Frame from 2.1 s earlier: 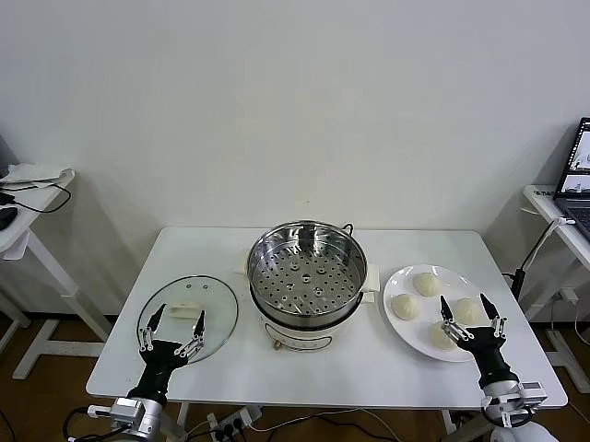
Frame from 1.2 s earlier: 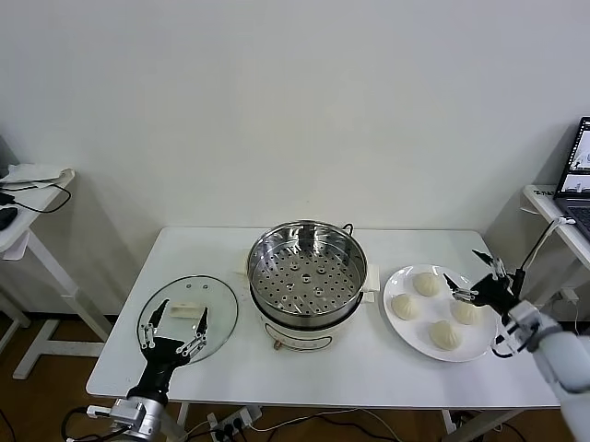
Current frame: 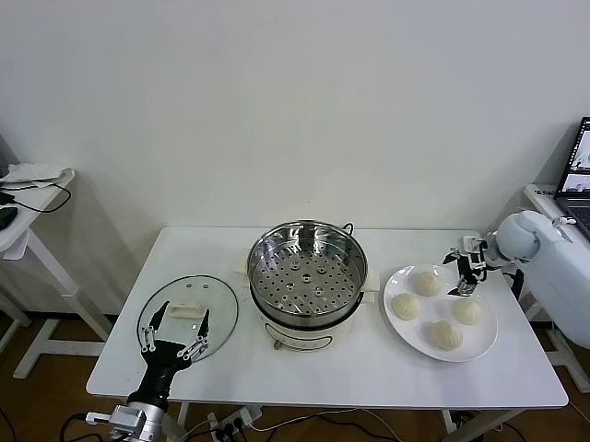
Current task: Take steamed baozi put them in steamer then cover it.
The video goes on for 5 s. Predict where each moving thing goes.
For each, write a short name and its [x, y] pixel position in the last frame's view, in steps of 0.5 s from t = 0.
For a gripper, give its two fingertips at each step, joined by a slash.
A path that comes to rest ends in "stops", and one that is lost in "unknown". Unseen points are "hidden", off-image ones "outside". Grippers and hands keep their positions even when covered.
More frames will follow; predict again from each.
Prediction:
white baozi: [426, 284] [426, 284] [426, 284] [427, 284] [431, 278] [430, 249] [385, 221] [334, 232] [312, 242] [308, 248] [308, 251]
robot's left gripper: [166, 300]/[208, 308] [166, 301]/[208, 310] [166, 303]/[208, 311] [167, 304]/[208, 313] [166, 304]/[208, 313] [165, 304]/[208, 313] [156, 305]/[200, 314] [151, 302]/[195, 311] stops
robot's right gripper: [445, 263]/[449, 293] [436, 266]/[439, 294] [432, 268]/[435, 296] [431, 271]/[434, 293] [437, 262]/[442, 285] [420, 225]/[438, 248] [354, 210]/[383, 222] [314, 233]/[343, 238] [300, 238]/[326, 242] [298, 245]/[323, 250] [300, 242]/[332, 251]

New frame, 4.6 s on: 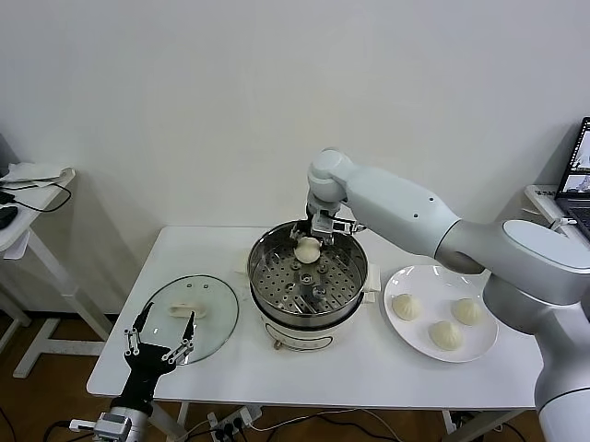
white baozi: [406, 307] [406, 307] [406, 307] [406, 307] [406, 307] [406, 307] [406, 307] [406, 306] [418, 298] [415, 271] [365, 251]
robot's left gripper: [150, 301]/[193, 310] [151, 301]/[194, 311] [153, 302]/[196, 312] [158, 303]/[201, 312] [162, 306]/[205, 316] [161, 306]/[204, 316] [161, 306]/[203, 317] [160, 308]/[203, 318] [160, 307]/[203, 317] [160, 305]/[202, 316] [156, 302]/[200, 313]
robot's right gripper: [298, 246]/[323, 251] [304, 238]/[336, 248] [378, 224]/[404, 250] [419, 260]/[435, 291] [416, 279]/[425, 309] [408, 286]/[414, 316] [405, 290]/[411, 320] [408, 293]/[413, 317] [422, 283]/[427, 307] [413, 251]/[419, 278] [353, 234]/[358, 263]

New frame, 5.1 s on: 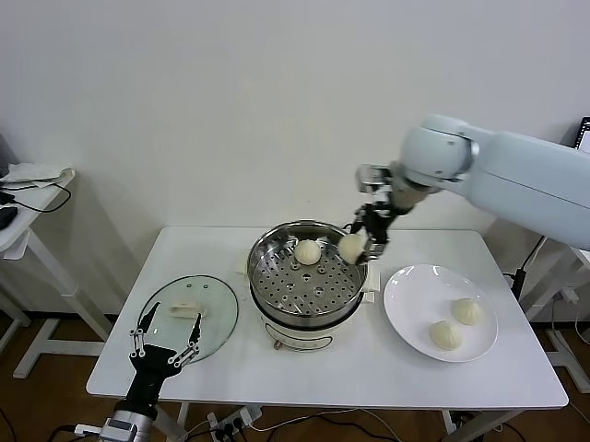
white baozi: [352, 248] [300, 256] [278, 264] [277, 271] stops
robot's left gripper: [156, 301]/[200, 312] [150, 300]/[195, 310] [148, 302]/[192, 314] [149, 303]/[193, 314] [153, 306]/[197, 317] [158, 308]/[202, 320] [161, 311]/[205, 323] [163, 311]/[207, 323] stops
robot's right gripper: [339, 233]/[344, 262] [288, 244]/[292, 270] [278, 253]/[281, 278] [279, 252]/[282, 281] [320, 230]/[325, 262] [414, 263]/[425, 296] [448, 304]/[462, 337] [454, 316]/[467, 349] [451, 318]/[463, 351] [448, 320]/[458, 348] [447, 318]/[456, 344]

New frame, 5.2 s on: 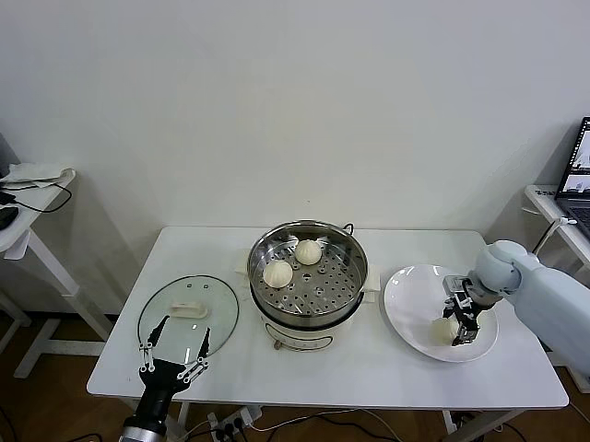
white baozi: [445, 331] [446, 288] [407, 235] [347, 243] [312, 271] [304, 290] [305, 299] stops
robot's left gripper: [165, 314]/[209, 326] [164, 314]/[207, 327] [159, 313]/[203, 326] [152, 311]/[197, 324] [152, 310]/[196, 321] [150, 311]/[194, 322] [150, 311]/[193, 322] [152, 312]/[196, 323] [158, 313]/[201, 325] [164, 314]/[207, 328] [165, 316]/[208, 329]
robot's right gripper: [449, 314]/[458, 341] [442, 263]/[456, 288] [388, 219]/[412, 238] [327, 235]/[354, 243] [299, 269]/[325, 273] [293, 289]/[320, 292] [292, 293]/[325, 297] [310, 263]/[346, 276] [406, 261]/[431, 290] [459, 281]/[476, 313] [469, 288]/[481, 319]

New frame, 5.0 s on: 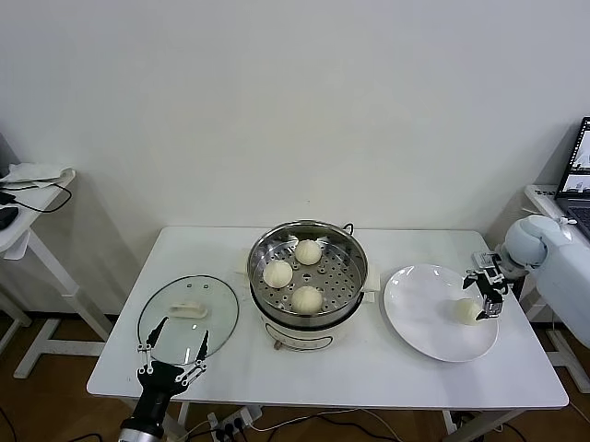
white baozi: [466, 311] [466, 311] [467, 311] [467, 310] [468, 290] [436, 267] [383, 257] [341, 256] [338, 264] [338, 272] [338, 278]
robot's left gripper: [164, 316]/[208, 329] [164, 316]/[207, 330] [165, 317]/[208, 330] [166, 317]/[209, 330] [166, 315]/[209, 328] [168, 312]/[211, 326] [164, 310]/[206, 323] [159, 308]/[202, 321] stops
robot's right gripper: [469, 288]/[481, 319] [468, 293]/[478, 324] [468, 295]/[477, 324] [471, 299]/[478, 321] [469, 276]/[477, 300] [433, 251]/[440, 276] [378, 244]/[384, 269] [342, 245]/[349, 269] [340, 253]/[347, 276] [339, 260]/[346, 283] [339, 250]/[349, 280]

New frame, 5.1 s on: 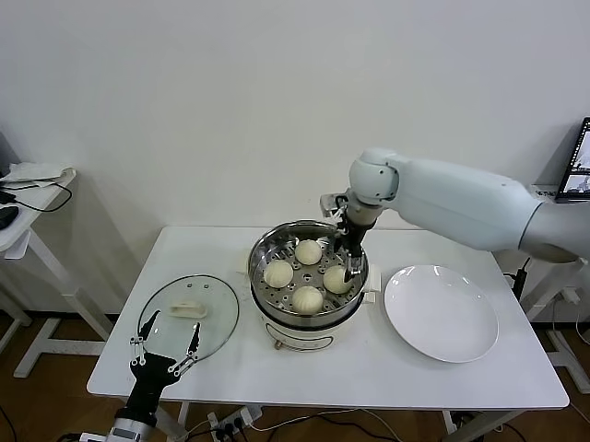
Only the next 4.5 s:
robot's left gripper: [156, 309]/[199, 321] [151, 304]/[195, 316] [145, 289]/[190, 298] [144, 282]/[189, 290] [138, 284]/[183, 294] [142, 300]/[176, 316] [163, 313]/[177, 334] [168, 302]/[176, 323] [176, 289]/[182, 309] [182, 283]/[187, 303]
robot's right gripper: [340, 247]/[349, 278] [350, 221]/[355, 253] [379, 171]/[364, 203] [435, 182]/[400, 198] [474, 249]/[434, 250] [481, 272]/[441, 266] [480, 276]/[440, 269] stops

